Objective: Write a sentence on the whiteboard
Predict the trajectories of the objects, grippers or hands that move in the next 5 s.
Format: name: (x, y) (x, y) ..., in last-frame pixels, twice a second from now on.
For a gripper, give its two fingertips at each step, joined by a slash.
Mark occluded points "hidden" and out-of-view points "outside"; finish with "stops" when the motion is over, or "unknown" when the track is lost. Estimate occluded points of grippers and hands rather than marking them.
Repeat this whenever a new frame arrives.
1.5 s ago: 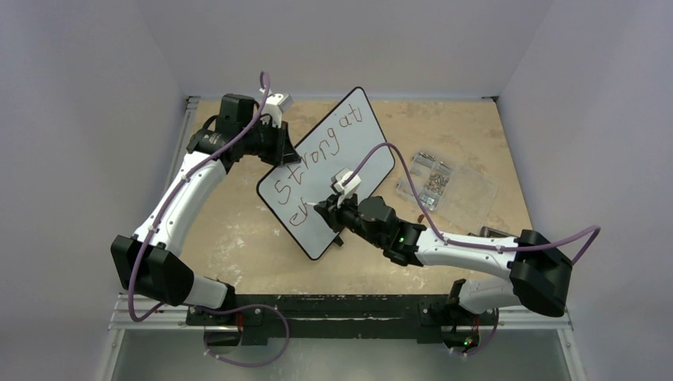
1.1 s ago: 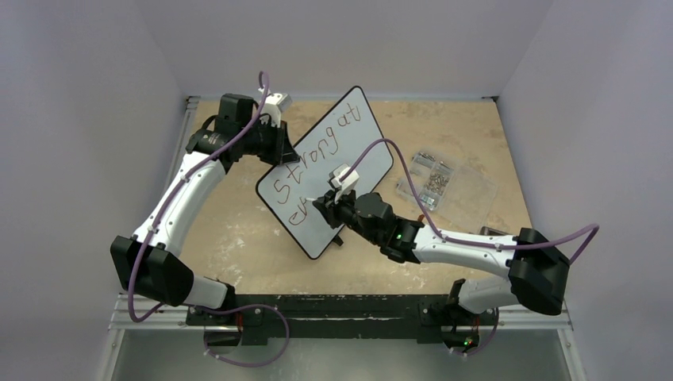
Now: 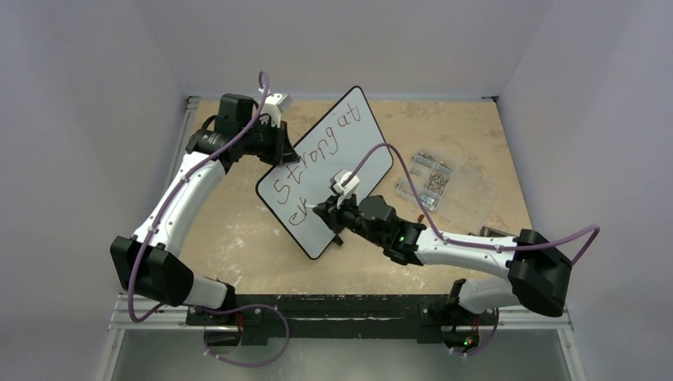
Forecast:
white marker pen: (319, 209) (323, 212) (325, 202) (322, 201) (321, 201) (324, 204) (324, 205) (320, 201) stops
robot's right gripper: (315, 207)/(317, 205) (319, 208)/(321, 207) (322, 200)/(323, 199) (319, 198)/(321, 196) (317, 198)/(319, 197) (322, 202)/(324, 201) (323, 203)/(325, 202) (317, 196)/(319, 195) stops

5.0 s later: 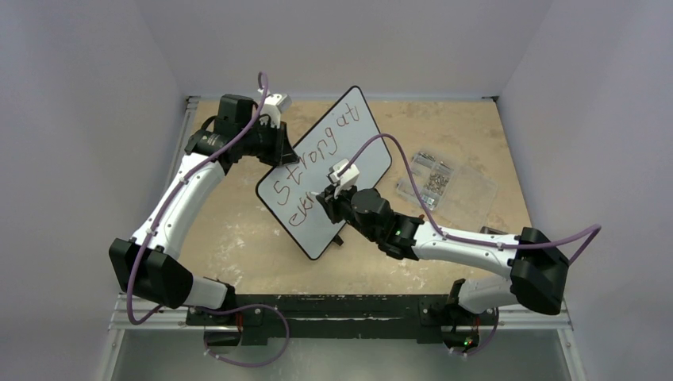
white marker pen: (322, 198) (326, 203) (326, 196) (324, 193) (328, 196) (333, 204) (335, 209) (333, 211) (327, 209) (323, 191) (341, 177)
robot's right gripper: (319, 194)/(321, 193) (323, 201)/(325, 199) (323, 191)/(325, 190) (321, 187)/(323, 185) (324, 191)/(326, 190) (329, 198)/(331, 196) (331, 203)/(333, 201) (329, 205)/(331, 204) (325, 208)/(327, 206) (318, 190)/(320, 188) (344, 172)/(346, 171)

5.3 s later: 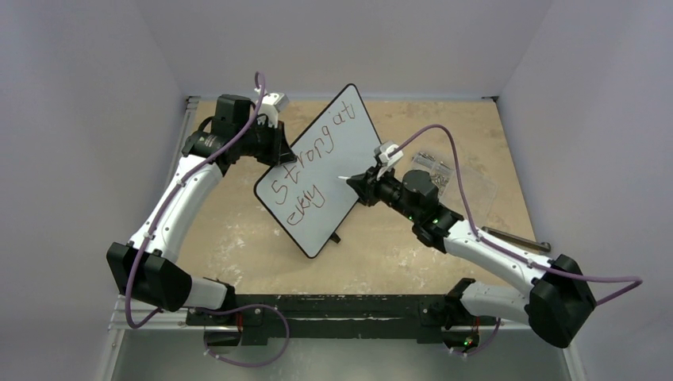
white marker pen: (352, 180) (340, 185) (335, 178) (338, 172) (340, 166) (337, 166) (334, 166) (338, 176) (342, 180) (344, 174) (343, 168)
robot's right gripper: (348, 179)/(350, 178) (337, 184)/(338, 182) (332, 176)/(333, 174) (335, 168)/(337, 167) (337, 163)/(339, 161) (333, 165)/(335, 164) (331, 165)/(333, 164) (333, 172)/(335, 170) (338, 182)/(340, 181) (339, 171)/(341, 169) (340, 166)/(342, 164)

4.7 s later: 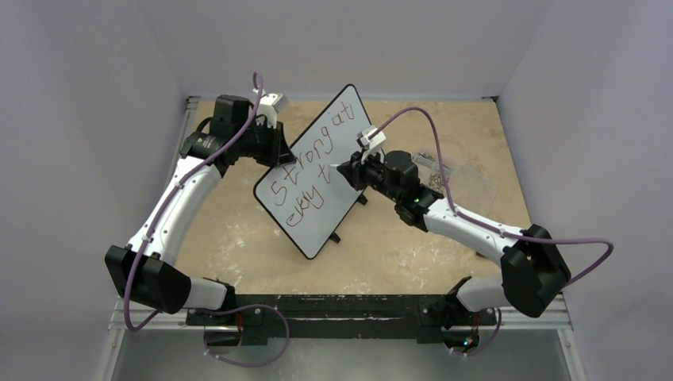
white marker pen: (344, 168) (343, 167) (343, 169) (345, 175) (346, 174) (346, 169) (344, 160) (345, 164) (348, 167) (351, 164) (352, 155)
robot's right gripper: (339, 166)/(341, 165) (340, 165)/(342, 164) (339, 165)/(341, 164) (342, 173)/(343, 172) (343, 172)/(345, 171) (342, 166)/(344, 165) (340, 157)/(342, 156) (340, 158)/(342, 157) (343, 165)/(344, 164) (347, 167)/(349, 166) (350, 153)/(352, 152)

